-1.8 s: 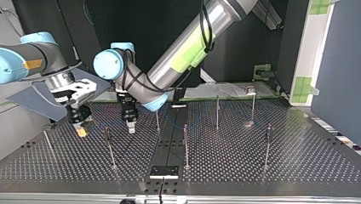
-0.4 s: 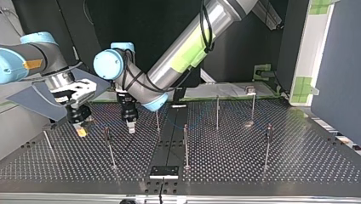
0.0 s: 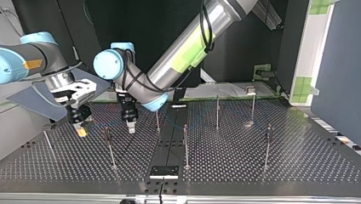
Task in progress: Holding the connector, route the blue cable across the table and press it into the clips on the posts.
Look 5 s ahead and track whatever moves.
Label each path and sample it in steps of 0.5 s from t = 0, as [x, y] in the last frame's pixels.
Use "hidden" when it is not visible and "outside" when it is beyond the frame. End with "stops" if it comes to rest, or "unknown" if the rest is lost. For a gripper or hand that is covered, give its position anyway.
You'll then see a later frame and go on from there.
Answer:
robot's right gripper: [88, 128] [88, 128] [88, 128] [88, 128] [88, 128] [88, 128] [88, 128] [88, 128] [86, 129] [83, 130] [78, 132]

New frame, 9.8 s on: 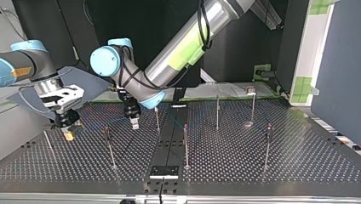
robot's left gripper: [135, 125] [135, 125] [135, 125] [135, 125] [135, 125] [135, 125] [135, 125] [135, 125] [136, 115] [137, 112] [137, 112]
robot's right gripper: [76, 132] [76, 132] [76, 132] [76, 132] [76, 132] [76, 132] [76, 132] [76, 132] [85, 128] stops

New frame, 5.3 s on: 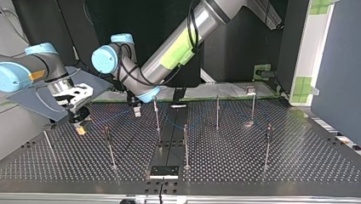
robot's left gripper: [137, 112] [133, 113] [128, 108] [130, 105] [130, 115] [135, 119] [140, 119] [134, 125] [133, 130] [131, 119] [134, 125]
robot's right gripper: [87, 127] [75, 129] [84, 118] [84, 120] [88, 123] [90, 123] [88, 125] [86, 128] [86, 128] [83, 127] [86, 124]

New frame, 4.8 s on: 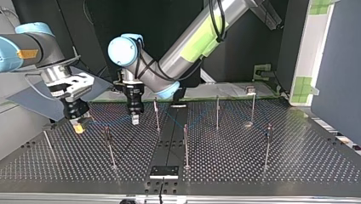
robot's left gripper: [135, 123] [133, 128] [133, 131] [135, 133] [132, 133] [141, 124] [134, 132] [125, 140] [136, 146] [136, 143] [134, 131]
robot's right gripper: [85, 125] [85, 124] [85, 128] [80, 130] [85, 132] [87, 127] [87, 127] [87, 129] [87, 131] [85, 135] [85, 135]

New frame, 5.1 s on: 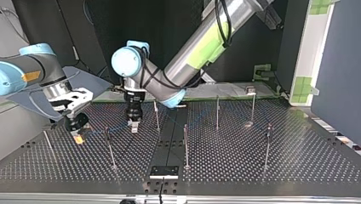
robot's left gripper: [132, 128] [123, 112] [131, 109] [128, 90] [127, 60] [127, 37] [142, 55] [165, 66] [190, 71] [198, 64] [200, 62]

